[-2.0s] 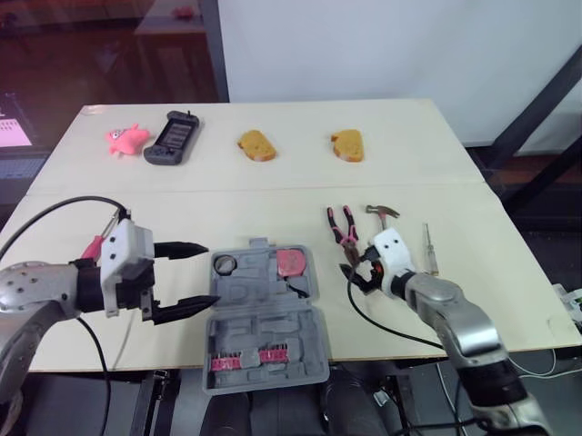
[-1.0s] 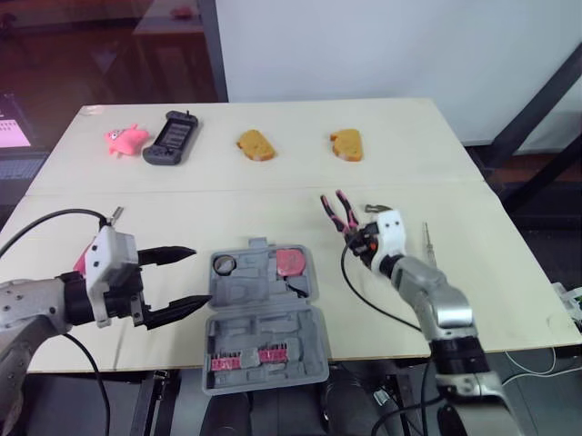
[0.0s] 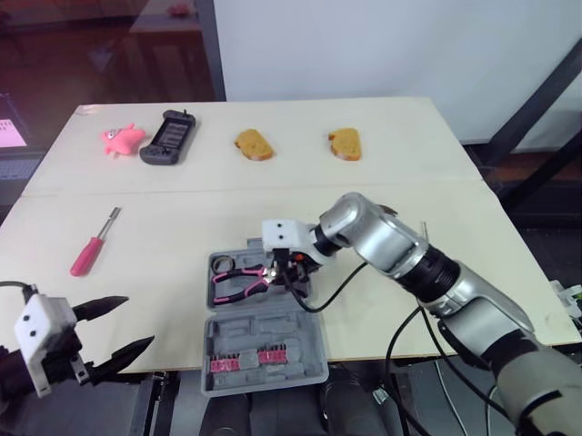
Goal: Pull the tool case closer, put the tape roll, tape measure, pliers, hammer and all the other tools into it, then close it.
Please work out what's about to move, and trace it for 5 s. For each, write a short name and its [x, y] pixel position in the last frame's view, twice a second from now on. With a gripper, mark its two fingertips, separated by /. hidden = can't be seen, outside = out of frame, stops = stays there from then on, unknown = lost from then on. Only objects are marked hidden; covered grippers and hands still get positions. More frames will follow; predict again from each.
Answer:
pink and black pliers: [249, 282] [241, 292] [242, 290] stops
left gripper: [129, 298]/[155, 337] [118, 296]/[146, 333] [118, 298]/[147, 334] [119, 299]/[149, 335] [121, 302]/[150, 337] [121, 301]/[149, 337] [122, 298]/[150, 333] [125, 288]/[153, 323] [123, 289]/[151, 323] [127, 288]/[151, 317] [169, 309]/[176, 319]
right gripper: [274, 279]/[275, 272] [266, 291]/[267, 283] [267, 290]/[268, 282] [269, 289]/[269, 281] [270, 288]/[270, 280] [264, 288]/[265, 274] [256, 275]/[257, 261] [242, 276]/[242, 272] [244, 277]/[244, 273] [254, 249]/[254, 246] [304, 288]/[304, 285]

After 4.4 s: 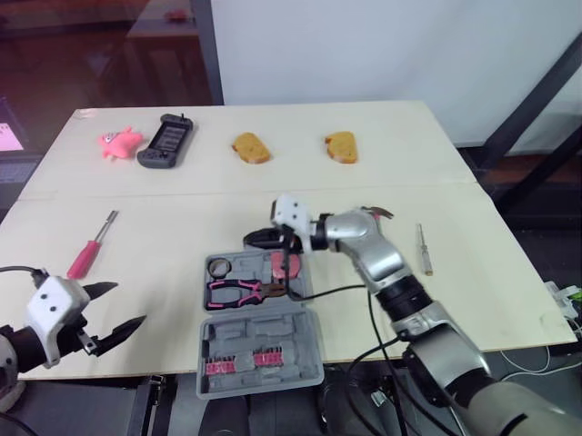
pink and black pliers: [244, 292] [246, 292] [251, 290] [258, 278] [261, 261] stops
grey tool case: [261, 321] [261, 321] [264, 318] [268, 304] [270, 285] stops
clear tester screwdriver: [424, 250] [426, 250] [432, 253] [436, 255] stops
pink-handled hammer: [381, 238] [383, 240] [388, 242] stops
left gripper: [118, 284]/[146, 316] [160, 305]/[171, 318] [203, 312]/[202, 315] [223, 293]/[221, 296] [227, 274]/[224, 277] [227, 271]/[225, 273] [225, 276]/[222, 279] [204, 277]/[205, 284] [124, 276]/[147, 291] [66, 264]/[101, 285] [181, 228]/[196, 264]
right gripper: [244, 242]/[244, 238] [294, 280]/[294, 277] [316, 303]/[317, 301] [310, 295]/[311, 293] [310, 278]/[311, 276] [310, 272]/[311, 270] [310, 275]/[311, 273] [323, 277]/[325, 272] [378, 281]/[388, 267] [439, 288]/[470, 270] [422, 285]/[458, 269]

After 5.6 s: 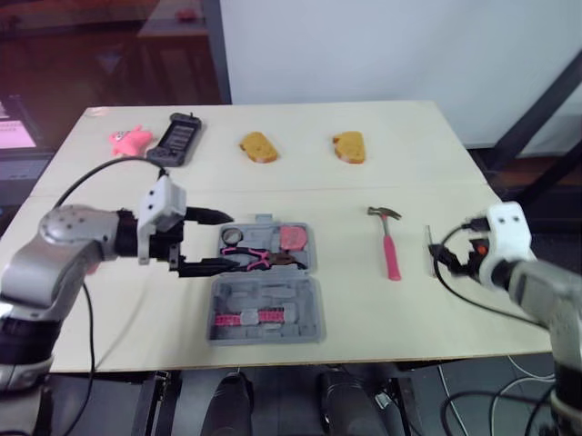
clear tester screwdriver: [433, 253] [435, 253] [441, 254] [407, 259] [379, 267] [371, 283] [364, 288] [363, 288] [362, 289] [362, 289] [365, 273]
left gripper: [234, 220]/[241, 264] [202, 237]/[219, 276] [197, 240]/[215, 278] [216, 236]/[230, 273] [229, 233]/[241, 269] [224, 232]/[236, 271] [225, 232]/[236, 270] [209, 239]/[225, 278] [196, 245]/[216, 284] [192, 247]/[213, 285] [198, 243]/[218, 282]
right gripper: [428, 246]/[459, 233] [420, 249]/[440, 243] [433, 251]/[438, 246] [399, 256]/[404, 251] [369, 263]/[375, 259] [360, 276]/[368, 274] [347, 277]/[367, 279] [351, 261]/[375, 285] [350, 259]/[378, 288] [351, 273]/[373, 283] [363, 267]/[370, 267]

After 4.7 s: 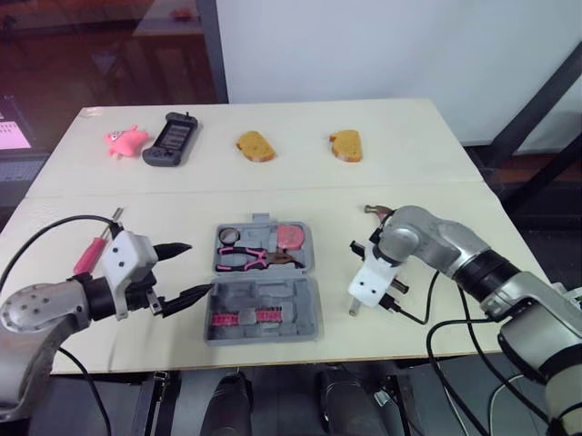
clear tester screwdriver: [362, 289] [367, 263] [368, 265] [367, 274] [366, 283] [366, 283] [362, 285] [370, 277] [328, 257] [297, 262] [271, 274]
left gripper: [192, 246]/[213, 285] [203, 242]/[222, 279] [213, 236]/[230, 275] [224, 231]/[237, 270] [235, 225]/[245, 266] [225, 226]/[234, 268] [219, 225]/[228, 268] [212, 230]/[224, 269] [169, 265]/[189, 302] [147, 286]/[173, 321] [133, 303]/[163, 335]
right gripper: [360, 275]/[371, 280] [365, 262]/[370, 258] [364, 264]/[370, 259] [363, 271]/[372, 267] [361, 277]/[373, 274] [350, 289]/[371, 281] [354, 284]/[364, 280] [362, 277]/[370, 271] [316, 258]/[321, 252] [285, 264]/[288, 257] [260, 277]/[262, 270]

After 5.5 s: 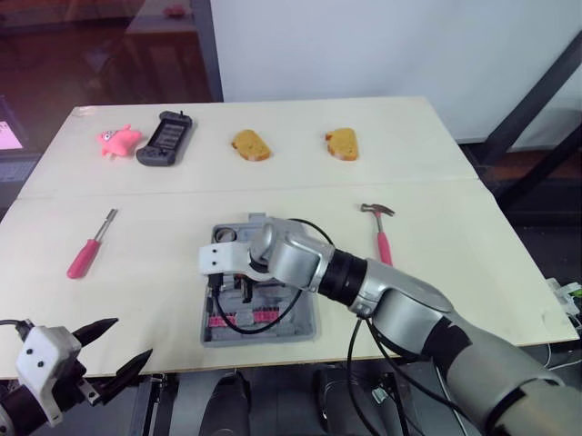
left gripper: [118, 319]/[153, 349] [120, 313]/[154, 343] [129, 309]/[161, 339] [140, 305]/[169, 335] [145, 289]/[169, 321] [143, 291]/[167, 322] [142, 288]/[166, 319] [142, 289]/[165, 322] [144, 279]/[166, 310] [124, 257]/[146, 288] [113, 244]/[139, 268]
right gripper: [236, 290]/[236, 282] [238, 290]/[239, 282] [236, 285]/[237, 277] [233, 280]/[235, 271] [242, 277]/[243, 273] [243, 278]/[244, 274] [230, 279]/[231, 275] [237, 278]/[238, 274] [241, 271]/[242, 266] [325, 247]/[328, 227] [385, 258]/[404, 235]

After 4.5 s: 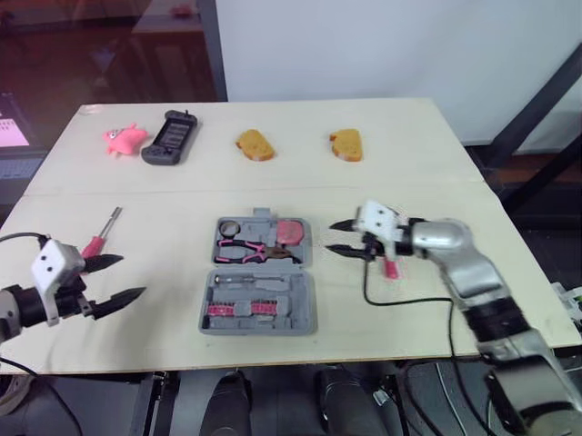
pink-handled hammer: [387, 240] [387, 240] [387, 240] [391, 241] [385, 239] [384, 238] [384, 257] [374, 286] [367, 290] stops
left gripper: [124, 257]/[146, 288] [113, 244]/[139, 268] [115, 231]/[144, 252] [171, 217]/[194, 252] [206, 218]/[218, 262] [200, 226]/[212, 272] [201, 230]/[213, 273] [207, 234]/[217, 276] [205, 239]/[215, 281] [198, 246]/[209, 288] [193, 249]/[206, 291]
right gripper: [325, 247]/[328, 227] [385, 258]/[404, 235] [423, 265]/[452, 238] [371, 254]/[395, 224] [368, 234]/[391, 214] [374, 228]/[387, 221] [370, 245]/[379, 240] [359, 268]/[372, 263] [361, 272]/[366, 252] [376, 277]/[354, 247] [375, 270]/[340, 262]

